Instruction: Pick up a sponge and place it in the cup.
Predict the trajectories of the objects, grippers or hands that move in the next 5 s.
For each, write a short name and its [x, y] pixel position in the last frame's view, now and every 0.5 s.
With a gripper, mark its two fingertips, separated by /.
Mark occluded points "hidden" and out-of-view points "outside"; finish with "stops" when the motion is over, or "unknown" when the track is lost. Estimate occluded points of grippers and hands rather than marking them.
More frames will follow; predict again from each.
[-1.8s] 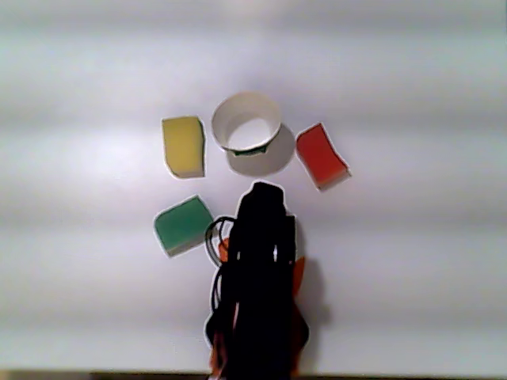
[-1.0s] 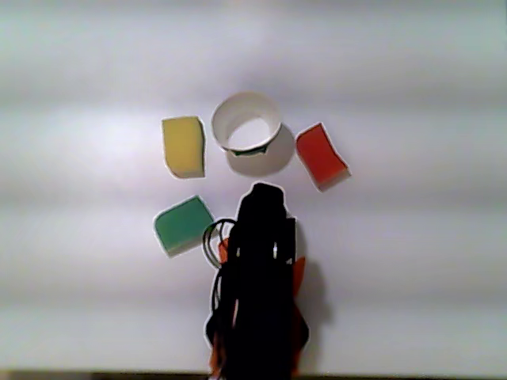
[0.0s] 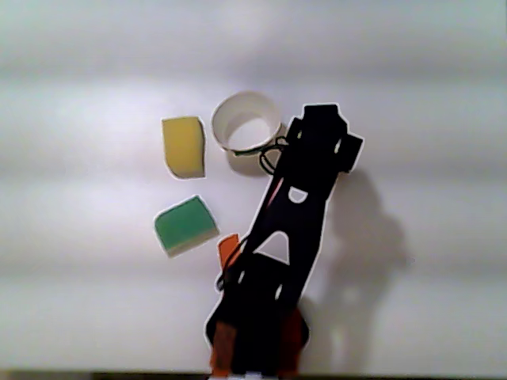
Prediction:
red sponge: hidden hidden [322, 156] [322, 156] [322, 156] [324, 155] [328, 153] hidden [309, 120] [290, 114] [258, 103]
black robot gripper: [314, 139]/[313, 146] [317, 145]/[312, 166] [329, 154]/[311, 182] [334, 146]/[308, 176] [331, 141]/[304, 170] [333, 144]/[308, 169] [340, 146]/[315, 165] [334, 140]/[319, 154] [322, 125]/[309, 139] [295, 109]/[286, 124] [262, 98]/[256, 114]

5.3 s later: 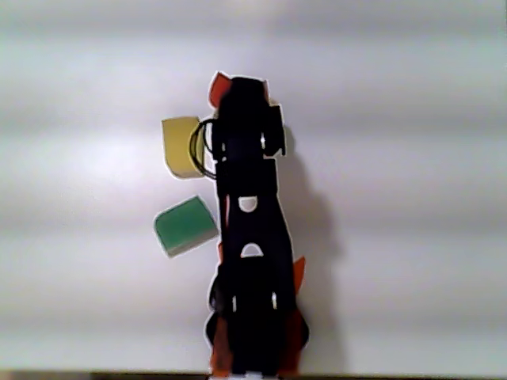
red sponge: [239, 97] [240, 113] [241, 119] [241, 119] [240, 117] stops
white and green paper cup: [246, 124] [246, 124] [246, 124] [245, 122] [243, 117] [242, 115] stops
black robot gripper: [242, 91]/[238, 108] [249, 91]/[246, 128] [257, 110]/[252, 141] [258, 120]/[253, 142] [254, 123]/[251, 135] [253, 120]/[251, 127] [256, 109]/[254, 115] [273, 105]/[270, 111] [296, 146]/[293, 151] [264, 203]/[262, 210] [259, 203]/[257, 210]

